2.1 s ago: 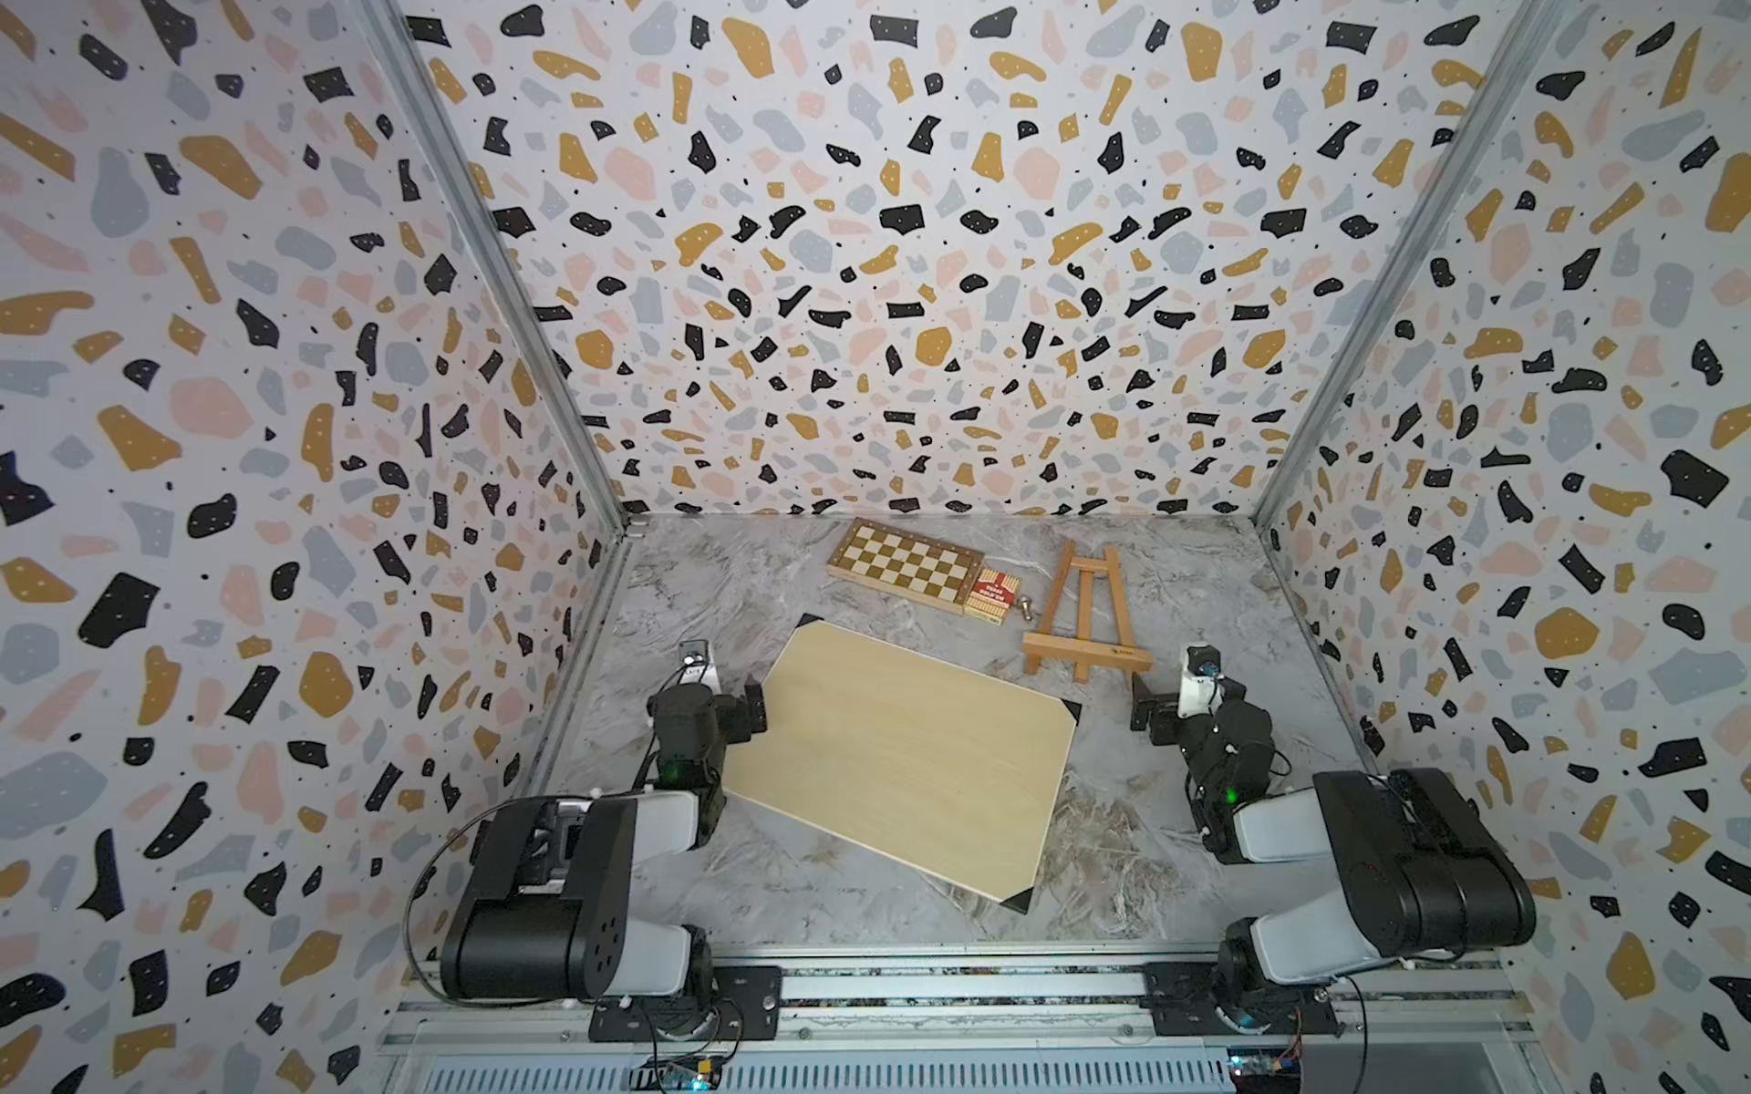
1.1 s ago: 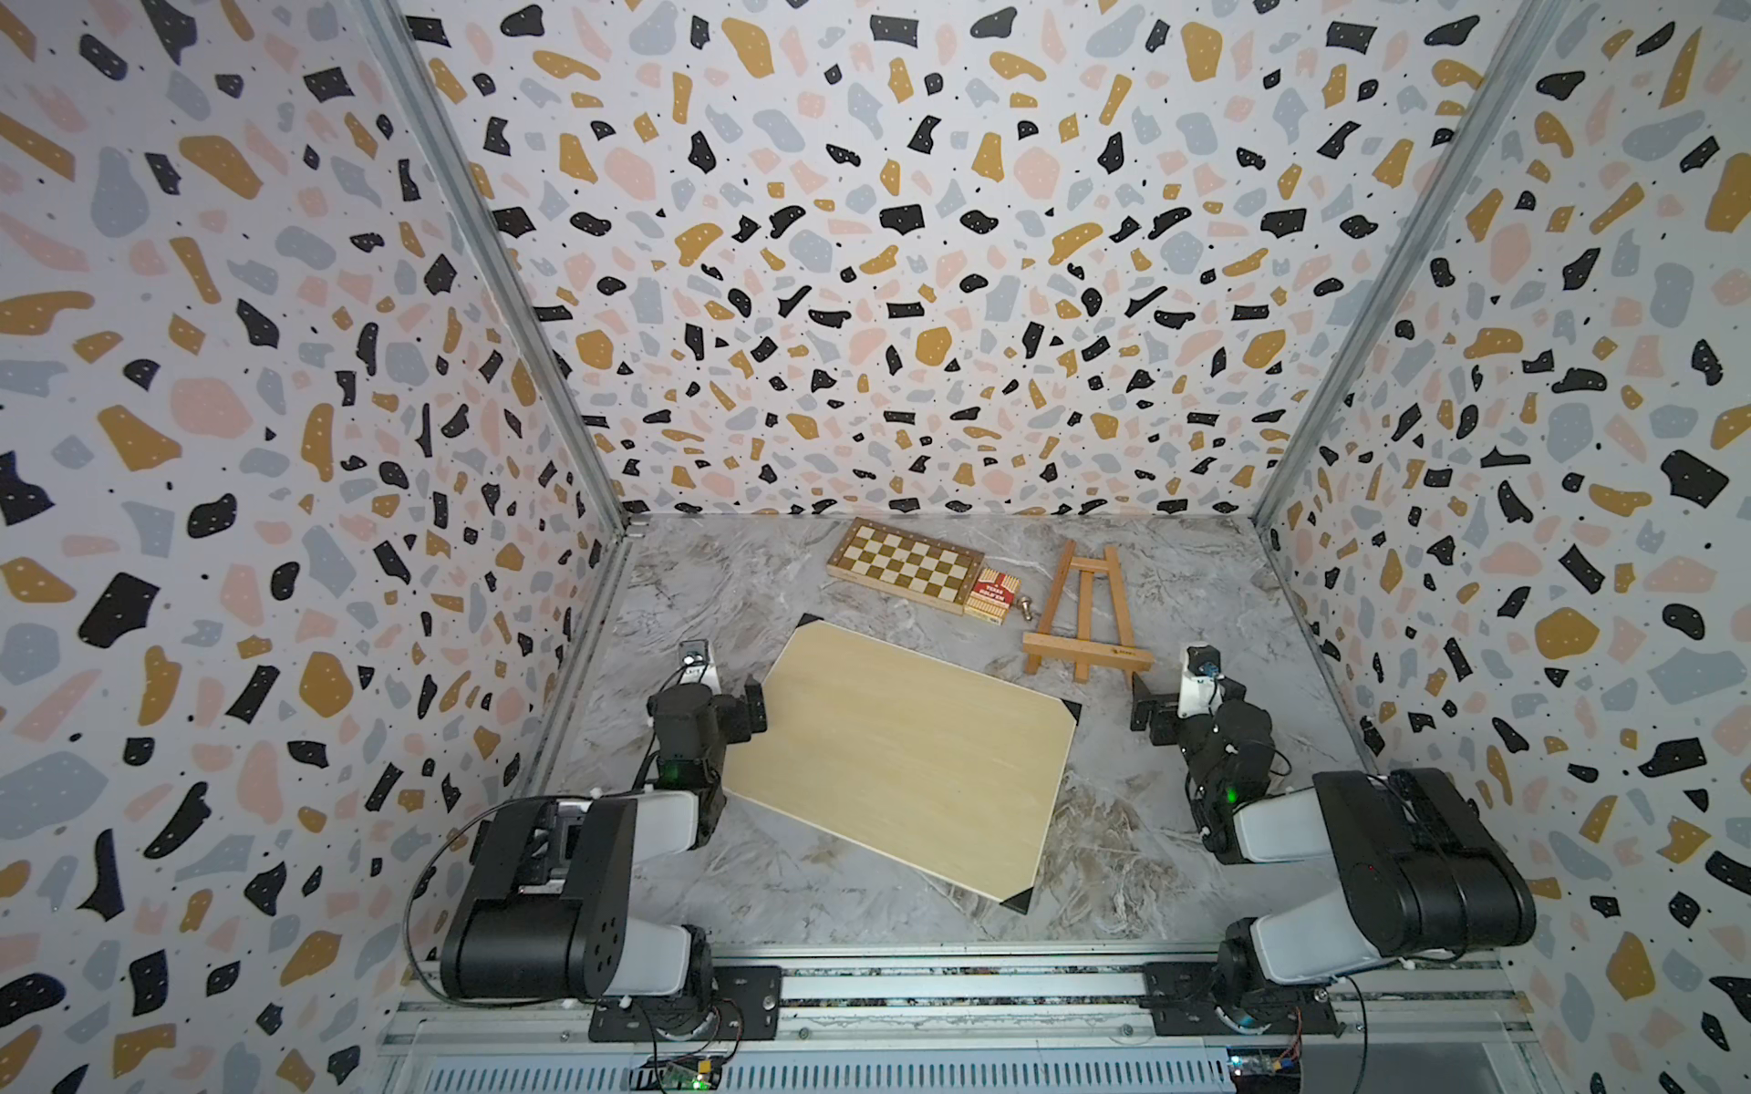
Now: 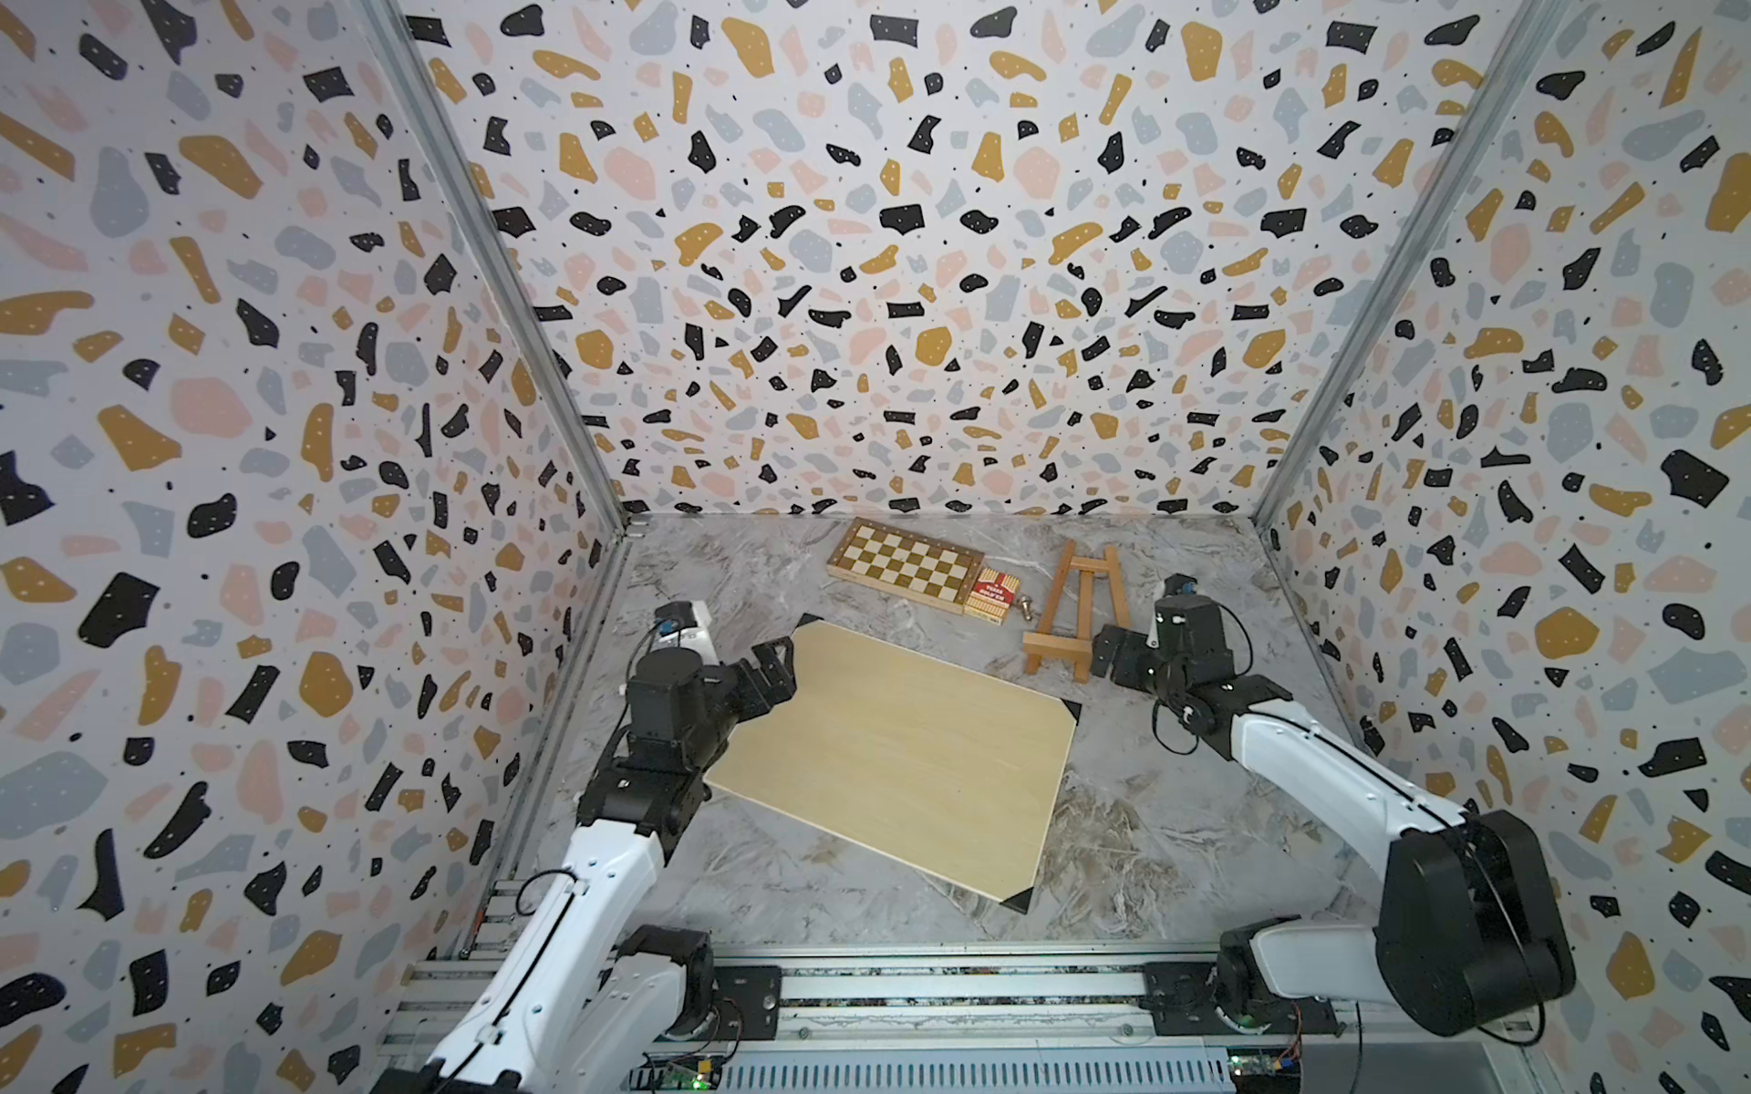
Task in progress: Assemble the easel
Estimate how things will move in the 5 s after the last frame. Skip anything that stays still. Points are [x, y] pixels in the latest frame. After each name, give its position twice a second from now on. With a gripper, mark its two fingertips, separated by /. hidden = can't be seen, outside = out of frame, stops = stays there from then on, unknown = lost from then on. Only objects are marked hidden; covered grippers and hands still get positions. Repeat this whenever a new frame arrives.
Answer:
small wooden easel: [1086, 613] [1086, 613] [1086, 613] [1081, 613] [1060, 613] [1039, 613] [1018, 629] [998, 654] [989, 666] stops
robot's left gripper: [725, 665]/[787, 642] [819, 652]/[881, 647] [860, 643]/[920, 647] [872, 647]/[932, 652] [869, 643]/[930, 648] [836, 629]/[902, 633] [854, 660]/[913, 655] [926, 667]/[971, 674] [942, 672]/[987, 685] [935, 655]/[978, 681] [945, 654]/[988, 683]
robot's right gripper: [1100, 640]/[1163, 658] [1100, 615]/[1153, 625] [1113, 610]/[1149, 615] [1114, 620]/[1135, 622] [1121, 627]/[1131, 628] [1096, 599]/[1107, 600] [1019, 639]/[1028, 634] [1005, 640]/[1012, 634] stops

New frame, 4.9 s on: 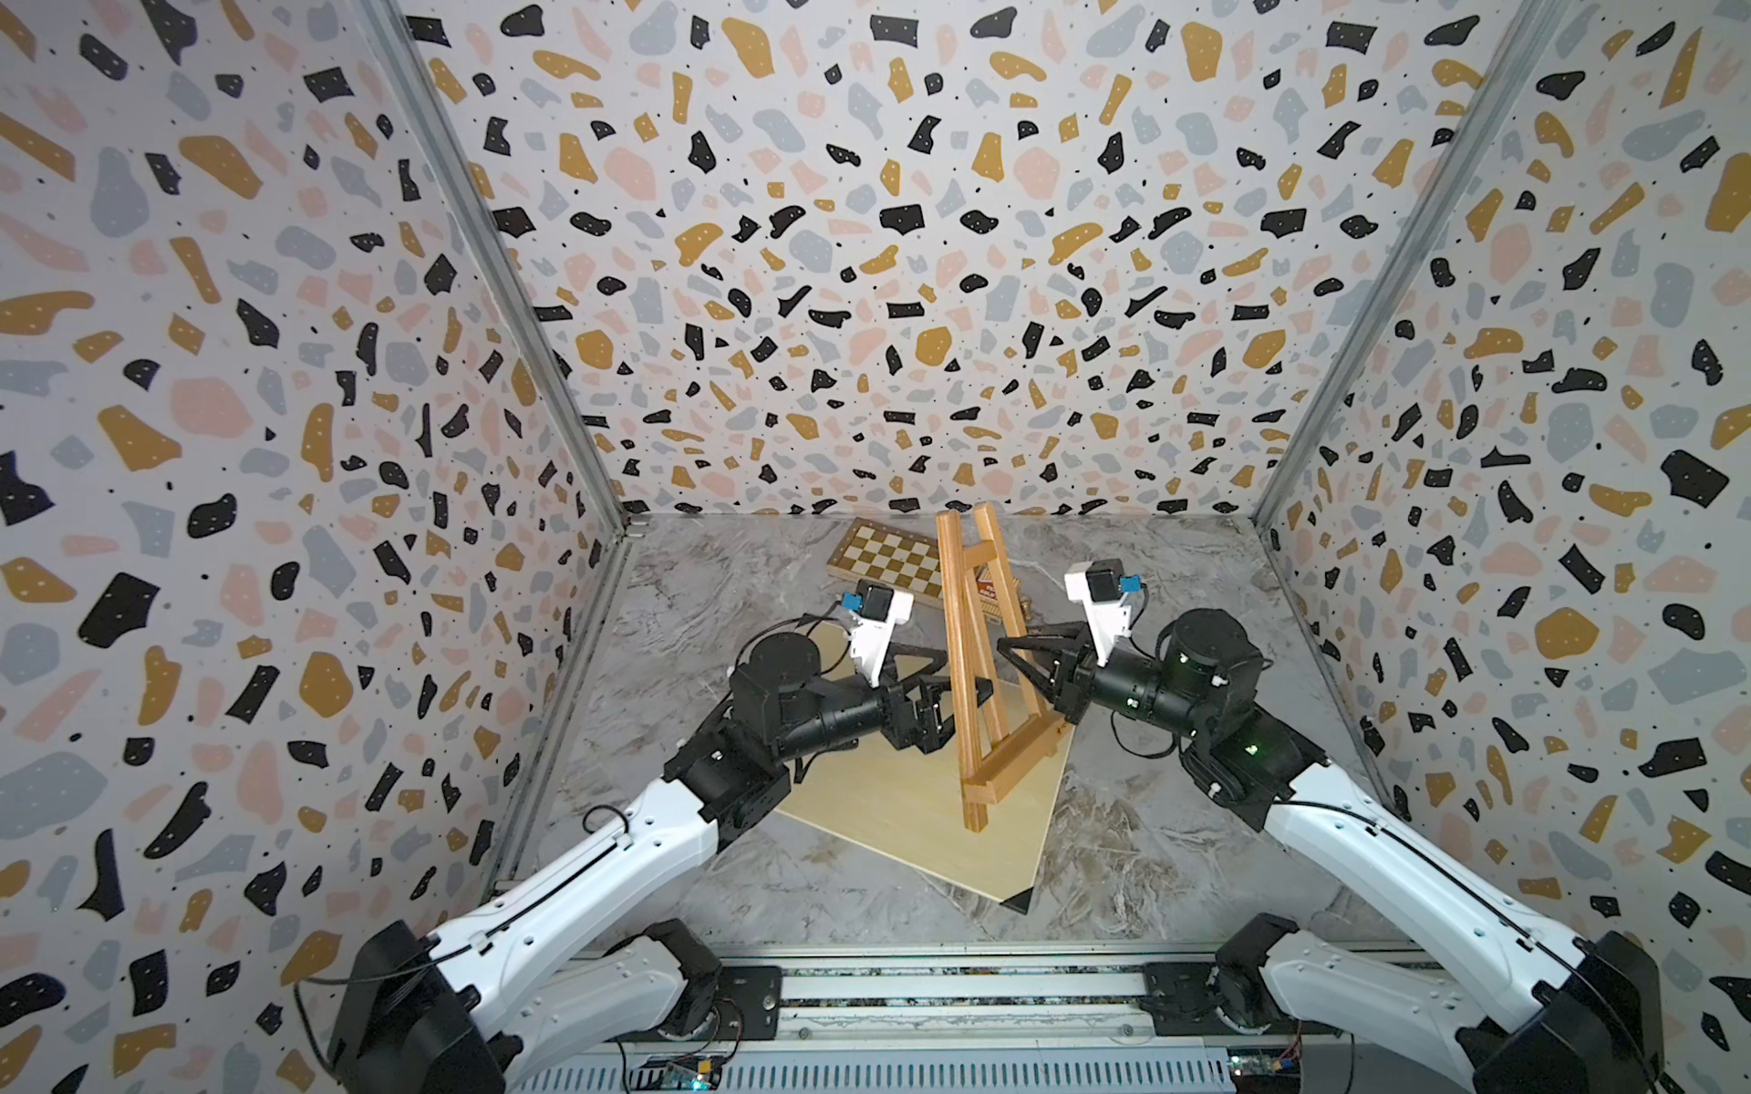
small wooden easel: [993, 667] [990, 667] [1001, 673] [1070, 596] [1097, 585] [1090, 580] [1066, 580] [1058, 584] stops
robot's left gripper: [944, 654]/[987, 683] [914, 648]/[971, 669] [868, 630]/[937, 643] [858, 656]/[926, 665] [858, 660]/[927, 665] [863, 657]/[930, 662] [858, 655]/[926, 658] [851, 651]/[919, 652] [850, 650]/[918, 651] [839, 648]/[907, 646] [754, 661]/[818, 642]
robot's right gripper: [999, 643]/[1005, 635] [1004, 644]/[1011, 637] [1022, 651]/[1030, 644] [1097, 599]/[1109, 598] [1145, 605]/[1158, 606] [1127, 591]/[1139, 592] [1107, 587]/[1119, 588] [1099, 589]/[1112, 592] [1080, 592]/[1107, 597] [1084, 583]/[1124, 592] [1073, 669]/[1126, 687]

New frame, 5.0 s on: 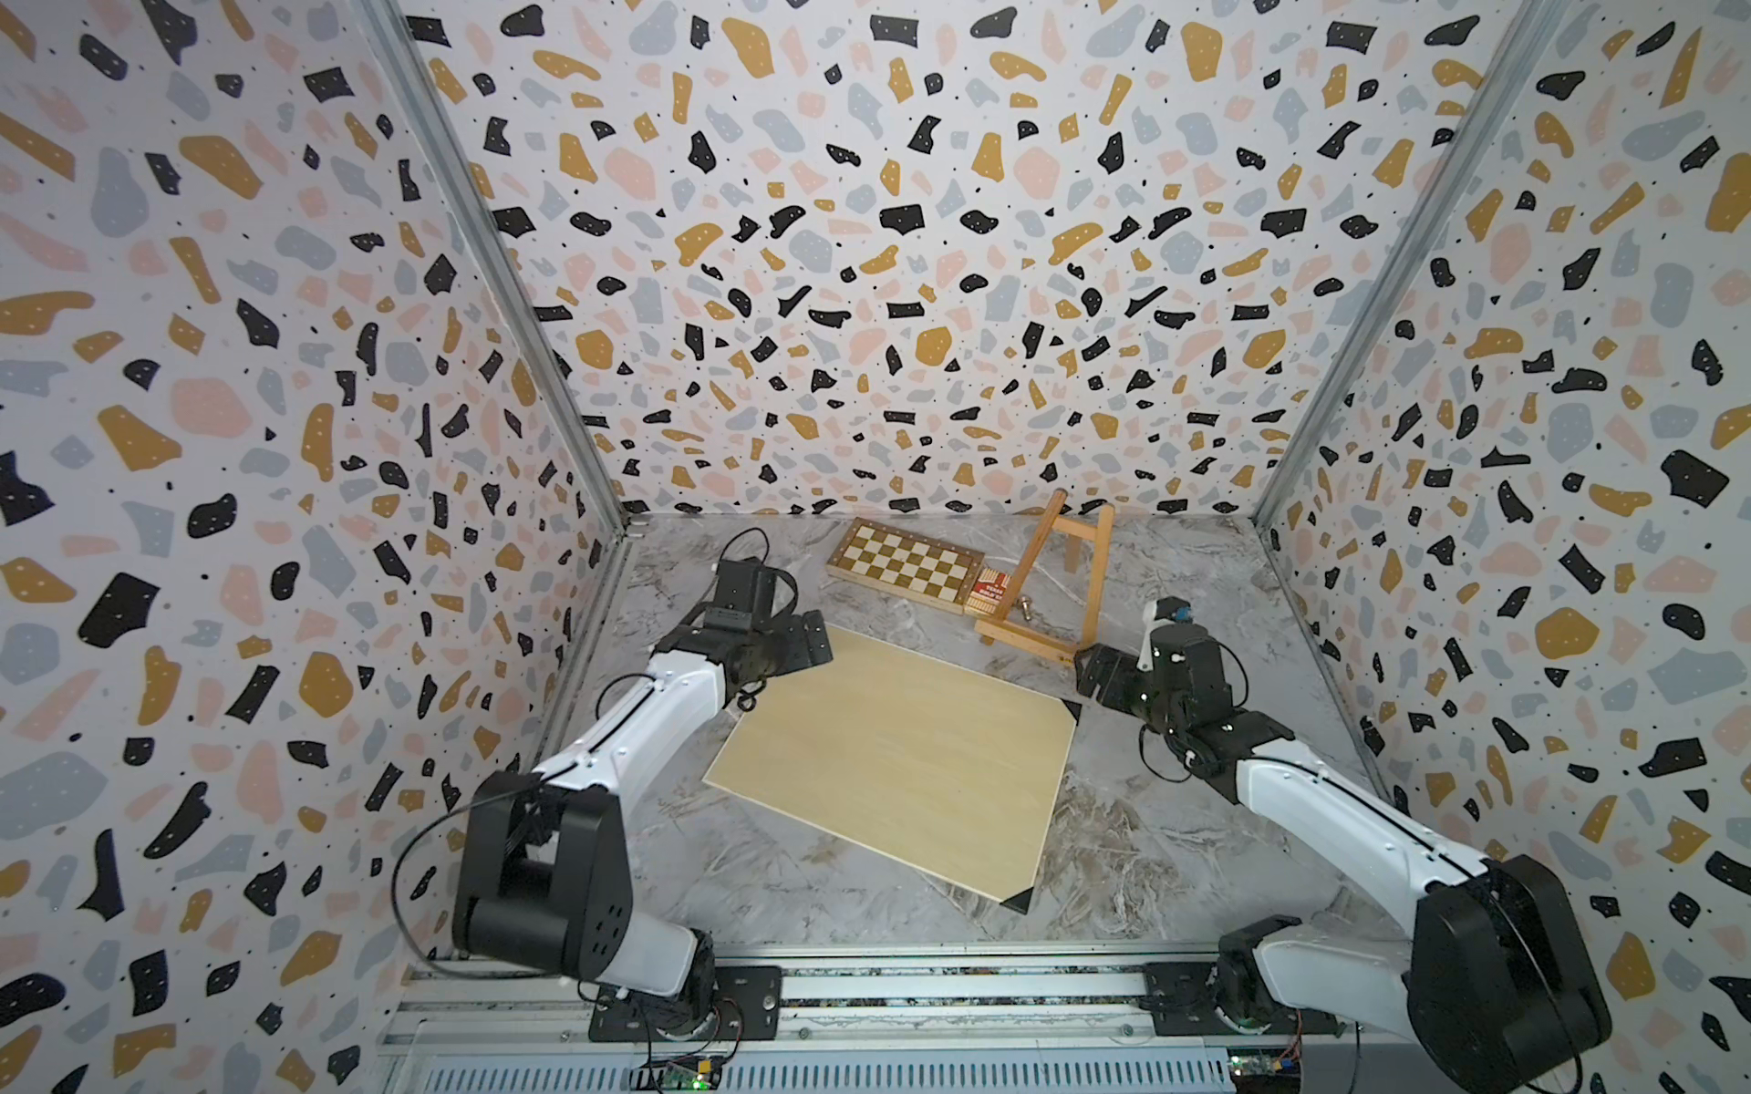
light wooden board with black corners: [903, 749] [903, 749] [935, 762] [953, 771] [959, 776] [960, 779] [957, 786] [951, 796] [949, 799] [949, 799] [941, 785]
robot's left gripper: [759, 657]/[823, 639] [744, 707]/[804, 684] [763, 721]/[821, 698] [777, 760]/[838, 736] [784, 774]/[845, 751] [782, 779]/[844, 757] [776, 790]/[837, 766] [766, 804]/[826, 773] stops
robot's right gripper: [1077, 656]/[1131, 674] [1038, 757]/[1090, 778] [1039, 771]/[1088, 795] [1081, 786]/[1132, 816] [1066, 819]/[1120, 844] [1064, 866]/[1123, 890] [1058, 873]/[1111, 902] [1059, 891]/[1111, 916] [1065, 906]/[1123, 929] [1057, 928]/[1114, 952] [1061, 890]/[1110, 917]

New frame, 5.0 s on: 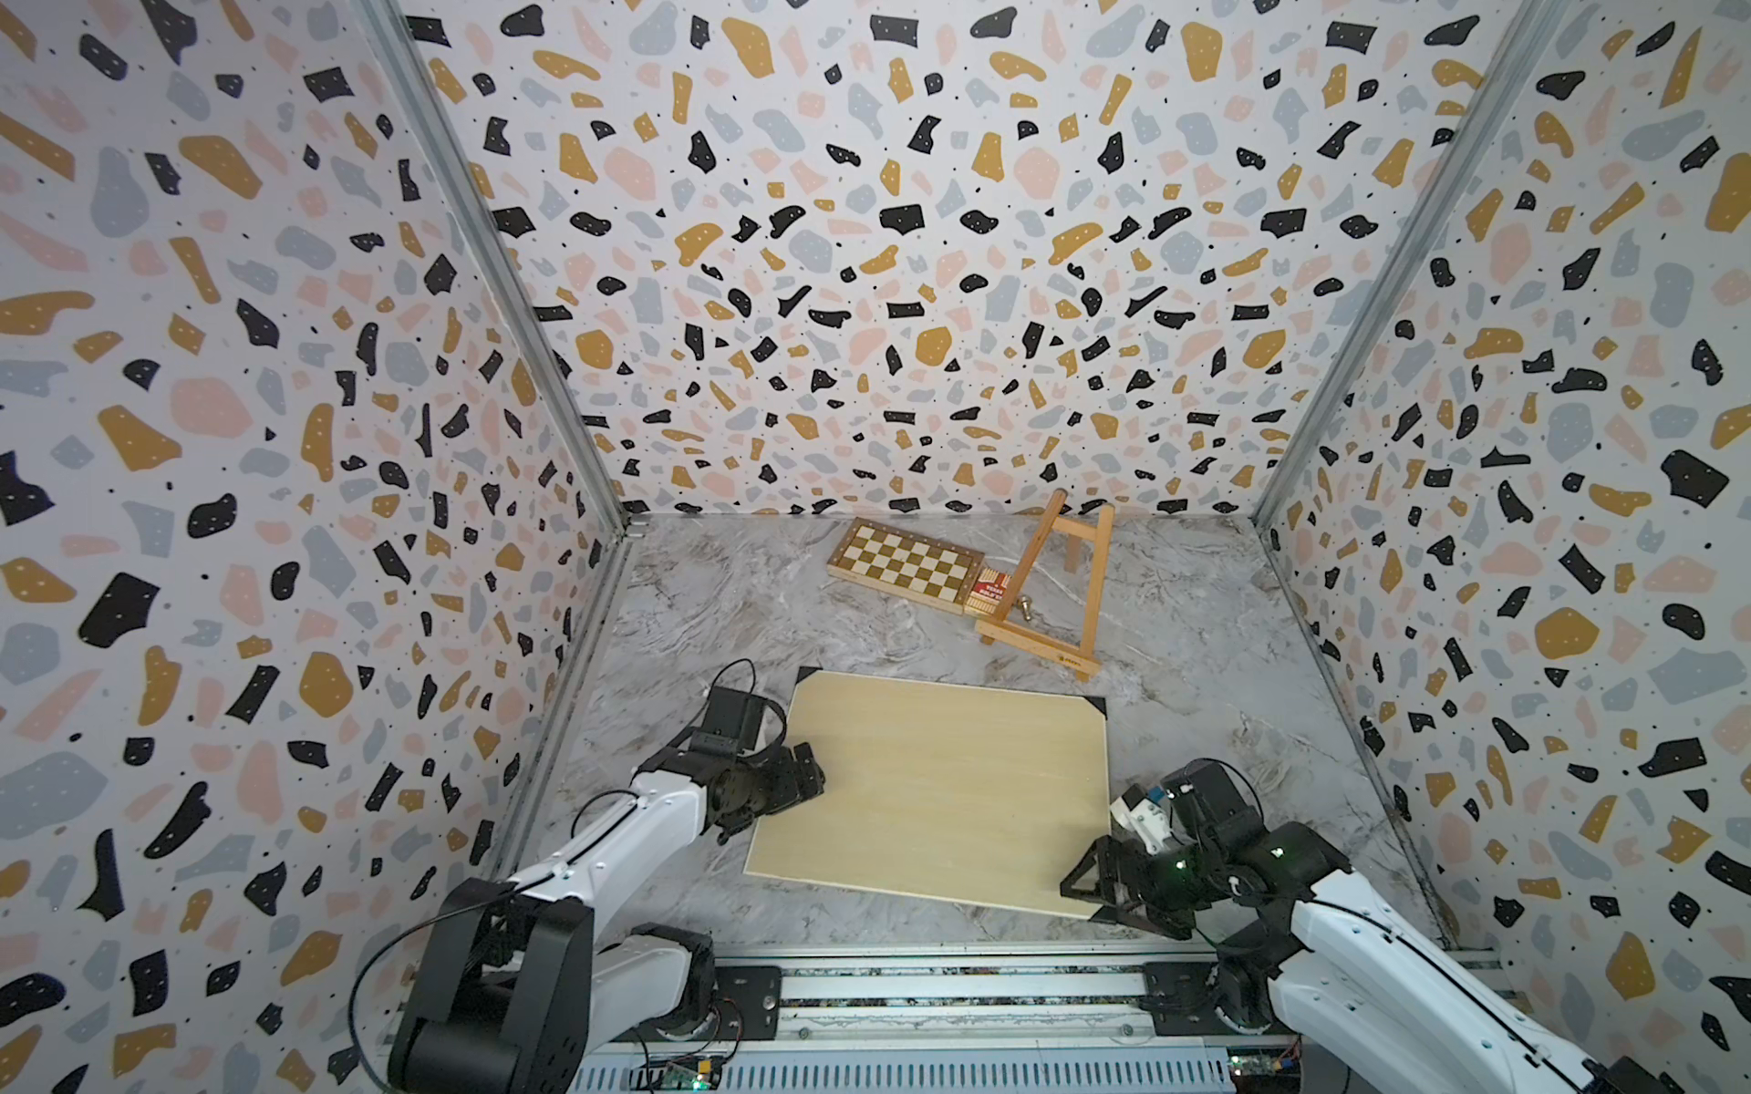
light wooden board with black corners: [941, 785] [932, 772] [924, 756] [920, 746] [919, 740] [926, 738] [932, 723] [935, 671] [940, 622] [941, 597] [952, 563]
robot's left gripper: [763, 808]/[822, 780] [752, 807]/[812, 782] [754, 807]/[814, 783] [752, 807]/[811, 782] [756, 808]/[814, 781] [758, 809]/[820, 781] [754, 775]/[814, 741] [738, 733]/[793, 693] [724, 679]/[772, 636] [763, 631]/[788, 597] [769, 593]/[782, 573]
robot's right gripper: [1061, 890]/[1110, 917] [1050, 867]/[1088, 883] [1048, 832]/[1076, 844] [1048, 807]/[1066, 816] [1048, 805]/[1055, 809] [1051, 792]/[1053, 794] [1065, 772]/[1066, 775] [1074, 721]/[1075, 724] [1085, 683]/[1085, 686] [1089, 670]/[1089, 673] [1108, 653]/[1108, 655]

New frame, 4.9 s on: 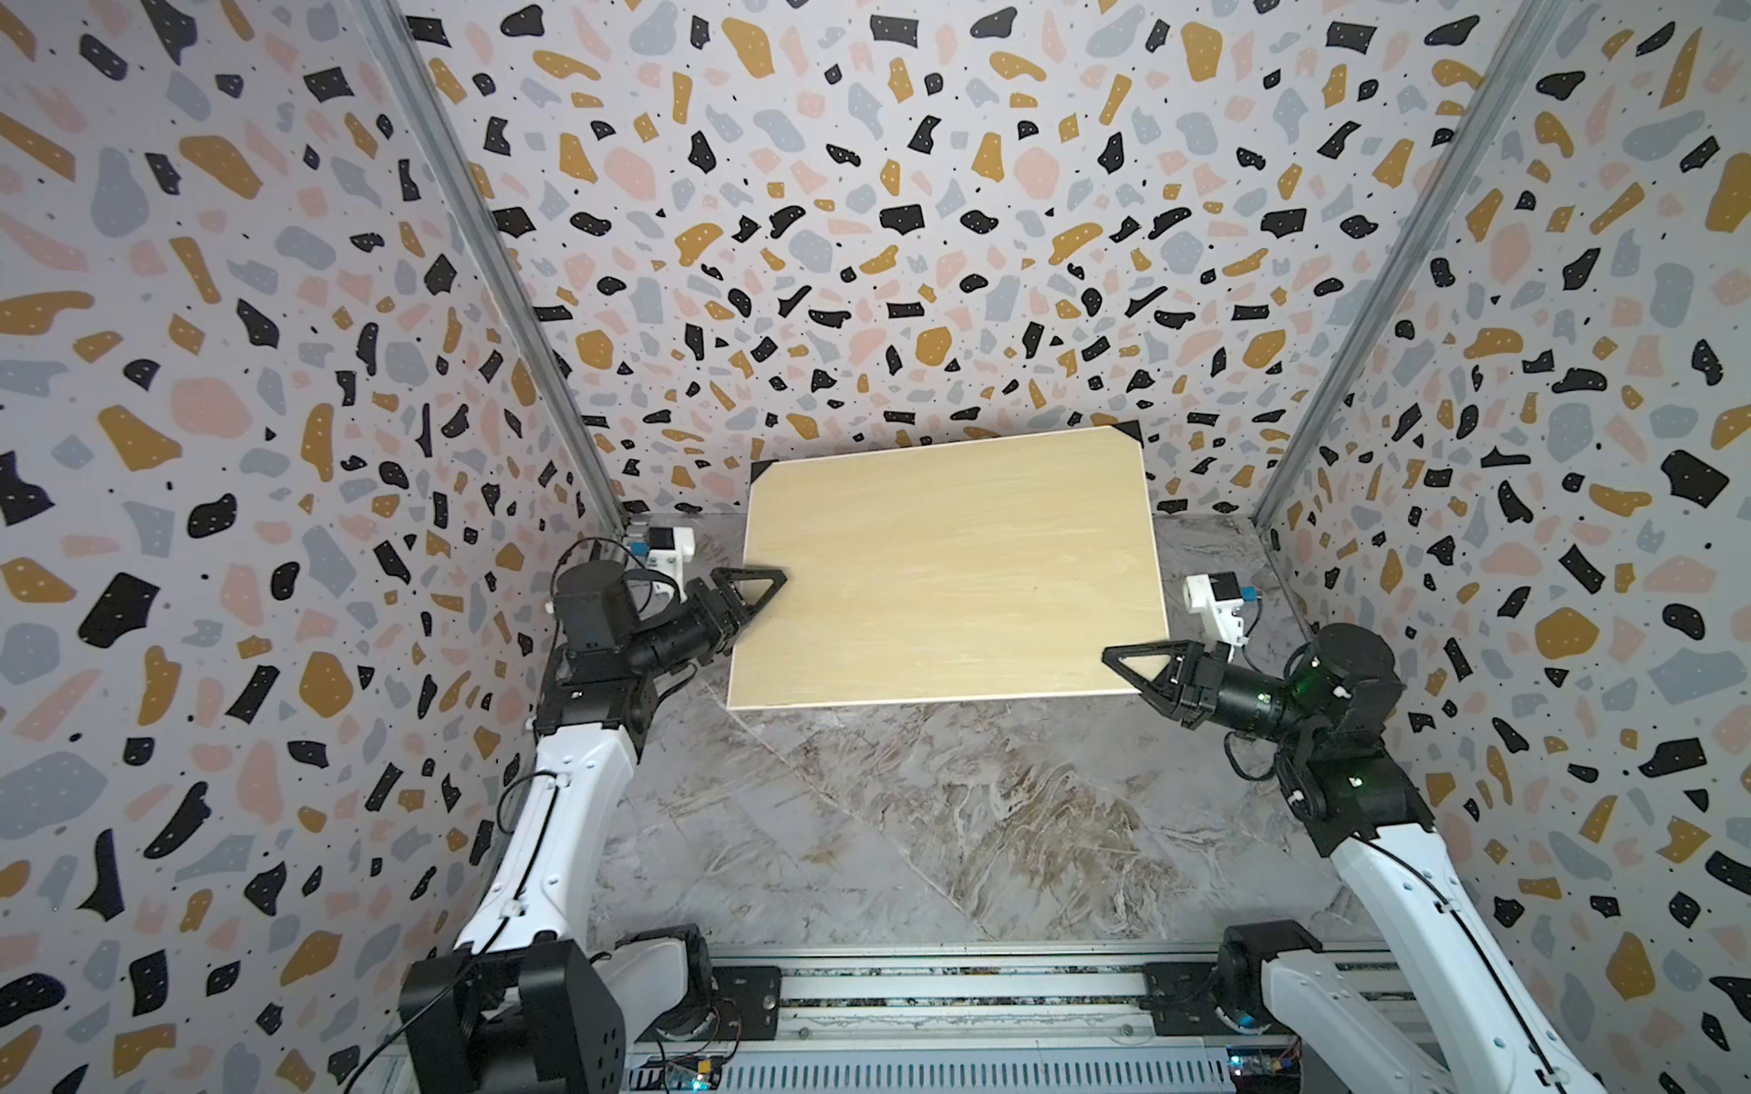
light wooden board with black corners: [949, 566] [963, 552] [970, 533] [967, 538] [970, 531] [969, 528] [962, 526] [956, 527] [970, 518] [1007, 511] [1048, 514]
robot's left gripper: [768, 599]/[782, 576] [781, 573]/[786, 563] [777, 540]/[780, 533] [772, 547]/[774, 540] [770, 544]/[770, 538] [764, 544]/[765, 539] [757, 548]/[758, 543] [748, 553]/[749, 548] [749, 554]/[751, 549] [811, 520]/[814, 516] [865, 500]/[870, 498]
robot's right gripper: [1104, 654]/[1103, 656] [1121, 646]/[1120, 648] [1133, 635]/[1132, 637] [1137, 632]/[1136, 636] [1144, 615]/[1145, 618] [1147, 612]/[1149, 616] [1151, 604]/[1152, 608] [1152, 592]/[1152, 597] [1154, 597]/[1155, 600] [1168, 613]/[1172, 615] [1174, 617]/[1182, 619]

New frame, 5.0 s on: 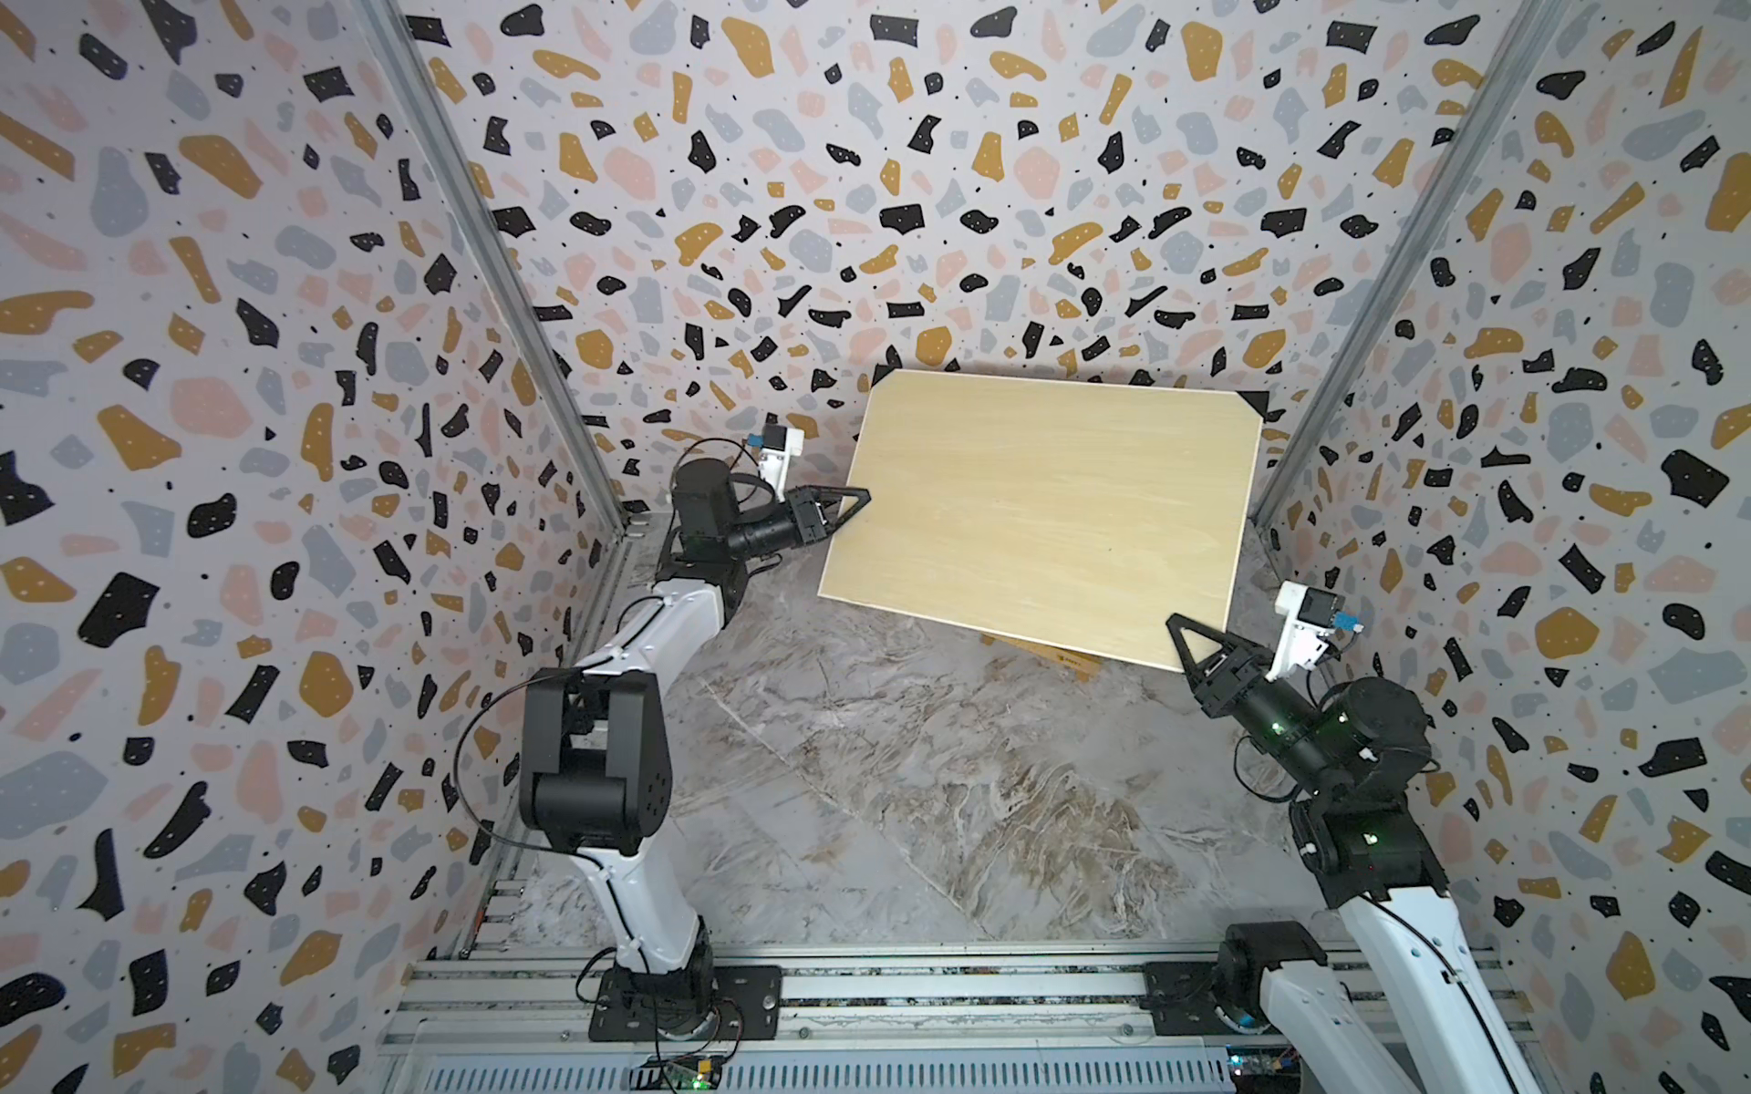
light wooden board with black corners: [1048, 514] [1062, 512] [1053, 496] [1016, 486] [994, 437] [989, 403] [992, 403] [985, 430] [977, 458] [974, 480] [982, 474]
robot's left gripper: [865, 500]/[870, 498] [887, 500]/[896, 500] [894, 496]/[903, 497] [817, 475]/[823, 474] [746, 462]/[759, 462] [724, 416]/[745, 418] [753, 426]/[773, 429] [785, 433]/[798, 434] [816, 519]/[825, 519] [839, 544]/[845, 545] [848, 544]/[852, 546]
robot's right gripper: [1174, 617]/[1182, 619] [1175, 613]/[1189, 613] [1174, 602]/[1187, 599] [1147, 600]/[1152, 596] [1157, 577]/[1157, 572] [1159, 546]/[1157, 540] [1166, 565]/[1163, 561] [1175, 560]/[1175, 556] [1166, 545]/[1164, 542] [1163, 557]/[1158, 554] [1183, 547]/[1177, 544]

